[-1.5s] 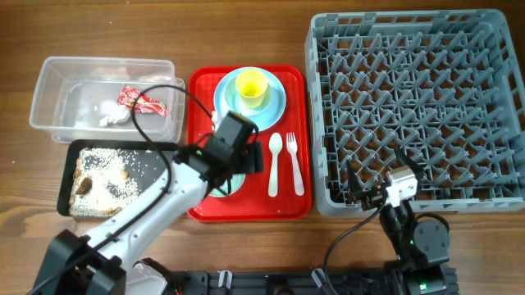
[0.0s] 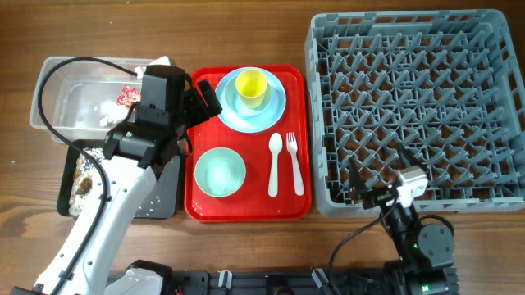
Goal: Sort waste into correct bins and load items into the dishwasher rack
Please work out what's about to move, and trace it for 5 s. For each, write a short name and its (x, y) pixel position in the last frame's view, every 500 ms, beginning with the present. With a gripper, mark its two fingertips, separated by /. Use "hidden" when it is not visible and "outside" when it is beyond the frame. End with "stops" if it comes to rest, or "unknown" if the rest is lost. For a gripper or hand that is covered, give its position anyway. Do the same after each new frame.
white plastic spoon: (274, 164) (274, 164) (274, 164) (274, 164) (274, 164) (275, 160) (275, 157) (308, 129) (345, 106) (358, 105) (350, 107)
robot's left gripper: (173, 107)/(211, 91) (173, 107)/(211, 91) (173, 107)/(211, 91) (173, 107)/(211, 91) (149, 100)/(187, 80) (110, 117)/(144, 89) stops
robot's right gripper: (352, 157)/(396, 144) (343, 117)/(386, 106) (294, 116)/(303, 116) (269, 153)/(285, 153) (266, 161)/(280, 161) (267, 167)/(280, 167) (273, 167)/(276, 167) (304, 116)/(307, 116) (351, 106)/(355, 106) (356, 108)/(359, 107) (354, 112)/(367, 111)

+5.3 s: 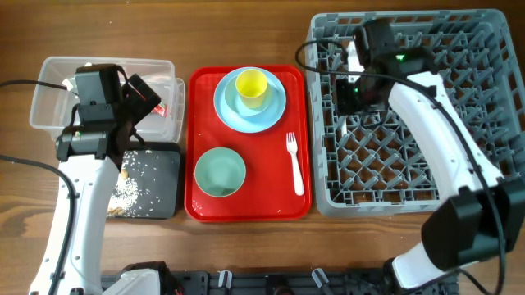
white plastic fork: (295, 163) (295, 163) (295, 163) (295, 163) (295, 163) (295, 163) (295, 163) (291, 156) (303, 136) (353, 104) (363, 111)
robot's right gripper: (333, 106)/(346, 105) (278, 148)/(293, 146) (286, 167)/(300, 165) (288, 167)/(301, 165) (289, 166)/(299, 163) (282, 148)/(287, 146) (287, 156)/(297, 153) (289, 161)/(292, 159) (283, 122)/(286, 121) (363, 93)/(366, 93) (363, 108)/(365, 108)

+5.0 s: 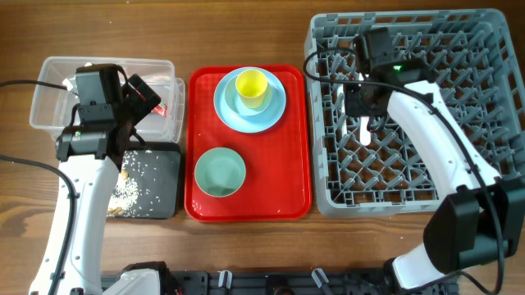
white plastic fork: (363, 110) (352, 130) stops
mint green bowl: (220, 172) (220, 172) (220, 172) (220, 172) (234, 169) (248, 163) (258, 159) hidden hidden (299, 134) (352, 113)
robot's right gripper: (363, 106)/(366, 106) (352, 111)/(363, 110) (295, 113)/(306, 112) (222, 152)/(222, 151) (246, 161)/(246, 161) (256, 143)/(264, 140) (231, 174)/(240, 168) (235, 174)/(244, 168) (242, 173)/(242, 173) (283, 125)/(283, 125) (348, 114)/(348, 114)

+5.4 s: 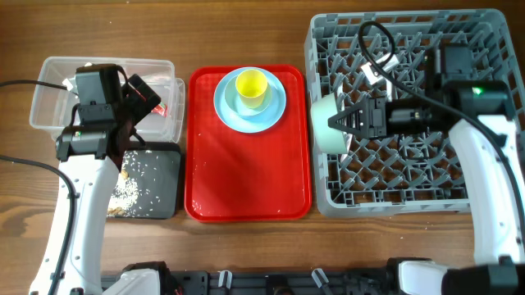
mint green bowl: (329, 125) (320, 113) (342, 114) (341, 132) (340, 134) (340, 144) (346, 155) (343, 166) stops
robot's right gripper: (330, 122)/(330, 122) (327, 112)/(327, 112) (351, 112)/(351, 112) (348, 128)/(348, 128) (348, 129)/(348, 129) (345, 141)/(345, 141) (361, 148)/(362, 150) (386, 146)/(396, 156) (342, 142)/(343, 142) (331, 158)/(334, 158) (342, 147)/(350, 147)

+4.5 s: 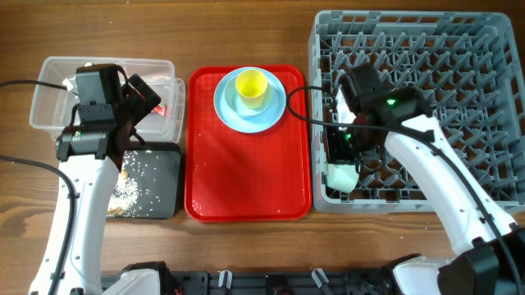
yellow cup: (252, 87) (252, 87) (252, 87) hidden hidden hidden hidden (327, 29) (329, 60) (342, 65) (343, 55)
robot's right gripper: (331, 158)/(334, 158) (342, 147)/(350, 147) (263, 79)/(279, 72) (229, 87)/(242, 75) (237, 95)/(243, 89) (244, 98)/(247, 96) (245, 91)/(245, 91) (321, 28)/(321, 28) (338, 60)/(338, 60) (355, 62)/(355, 62) (355, 51)/(355, 51)

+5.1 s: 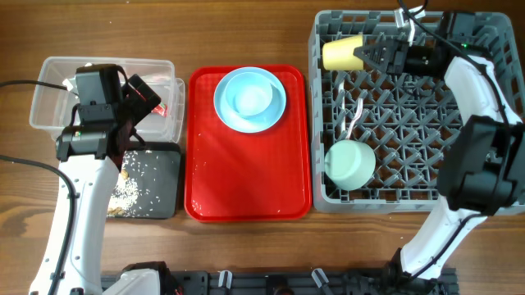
yellow cup: (343, 53) (347, 58) (355, 68) (358, 72) stops
light blue bowl: (249, 93) (249, 93) (249, 93) (249, 93) (249, 93) (249, 93) (286, 74) (346, 43) (385, 87) (383, 102) (396, 105)
robot's right gripper: (354, 53)/(354, 53) (358, 63)/(358, 63) (381, 77)/(382, 80) (383, 56)/(392, 57) (236, 93)/(250, 80) (229, 117)/(241, 106) (233, 103)/(234, 103) (332, 50)/(332, 50) (385, 84)/(385, 84) (389, 93)/(389, 93) (413, 99)/(413, 113)

